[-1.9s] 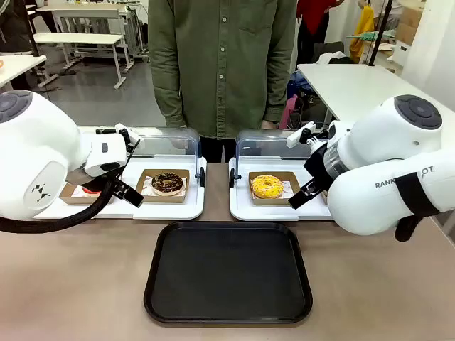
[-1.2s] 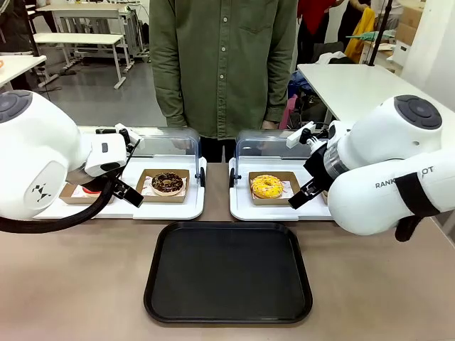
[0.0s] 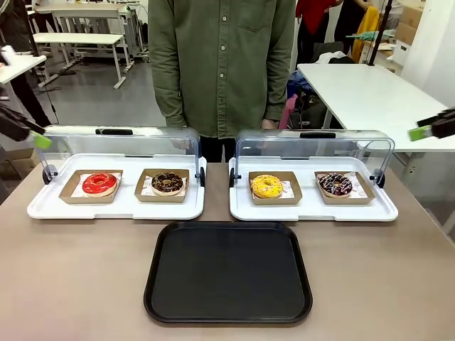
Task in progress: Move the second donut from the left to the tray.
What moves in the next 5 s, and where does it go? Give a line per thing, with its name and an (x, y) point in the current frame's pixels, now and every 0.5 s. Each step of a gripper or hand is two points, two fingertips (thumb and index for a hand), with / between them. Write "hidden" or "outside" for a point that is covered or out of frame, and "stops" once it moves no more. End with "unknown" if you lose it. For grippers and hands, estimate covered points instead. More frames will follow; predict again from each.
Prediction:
hand on the left: (186, 140)/(181, 148) (186, 140)/(182, 148) (186, 140)/(182, 148) (186, 140)/(182, 148) (186, 140)/(182, 148) (187, 140)/(182, 148) (187, 140)/(183, 148) (183, 131)/(180, 141) (176, 117)/(175, 130) (169, 103)/(170, 119) (163, 98)/(164, 119)
robot's left gripper: (51, 146)/(46, 134) (12, 152)/(22, 138) (9, 148)/(22, 132) (24, 149)/(34, 132) (20, 150)/(30, 133) stops
robot's right gripper: (417, 127)/(407, 135) (428, 125)/(432, 136) (435, 132)/(445, 146) (446, 128)/outside (440, 132)/(450, 146) stops

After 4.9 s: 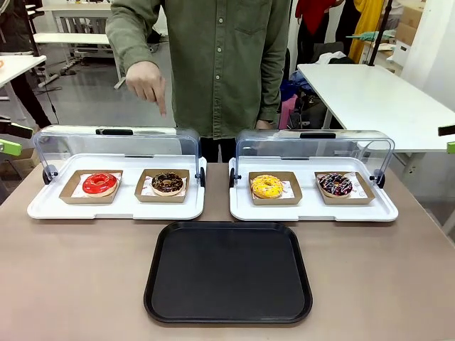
hand on the left: (163, 95)/(164, 116) (166, 111)/(165, 133) stops
hand on the right: (257, 141)/(260, 151) (259, 141)/(263, 151) (252, 137)/(256, 147) (247, 134)/(251, 144) (253, 136)/(257, 147) (269, 142)/(272, 152) stops
robot's left gripper: (20, 150)/(31, 134) (20, 150)/(31, 134) (20, 150)/(31, 134) (20, 150)/(31, 134) (20, 150)/(31, 134) (33, 148)/(43, 130) (99, 157)/(106, 134) (129, 185)/(133, 160) (138, 200)/(143, 176) stops

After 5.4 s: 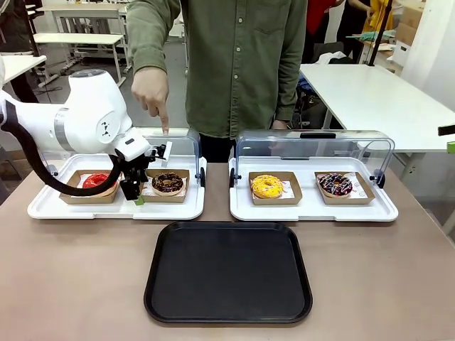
chocolate sprinkle donut in cardboard box: (164, 185) (164, 185) (165, 184) (165, 182) (163, 180) (159, 170) (166, 183) (191, 208) (212, 231) (224, 251) (226, 254)
hand on the left: (164, 110)/(166, 134) (164, 110)/(166, 134) (164, 110)/(166, 134) (173, 117)/(172, 136) (187, 127)/(181, 139) (195, 138)/(191, 147) (198, 139)/(193, 148) stops
robot's left gripper: (139, 202)/(145, 181) (145, 197)/(145, 196) (145, 197)/(146, 195) (144, 196)/(144, 196) (145, 195)/(145, 195) (139, 185)/(139, 184) (145, 202)/(145, 202) (169, 229)/(169, 228) (193, 250)/(193, 249) (200, 275)/(200, 274) (201, 284)/(203, 273)

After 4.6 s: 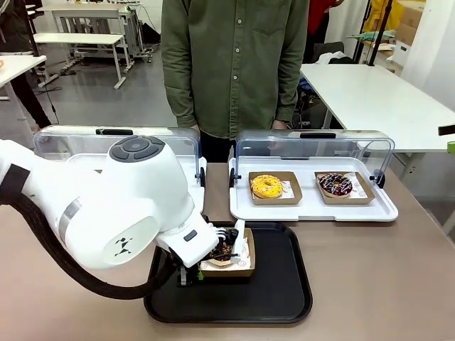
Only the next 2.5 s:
robot's left gripper: (201, 276)/(201, 276) (201, 286)/(203, 271) (204, 279)/(207, 258) (197, 274)/(205, 233) stops

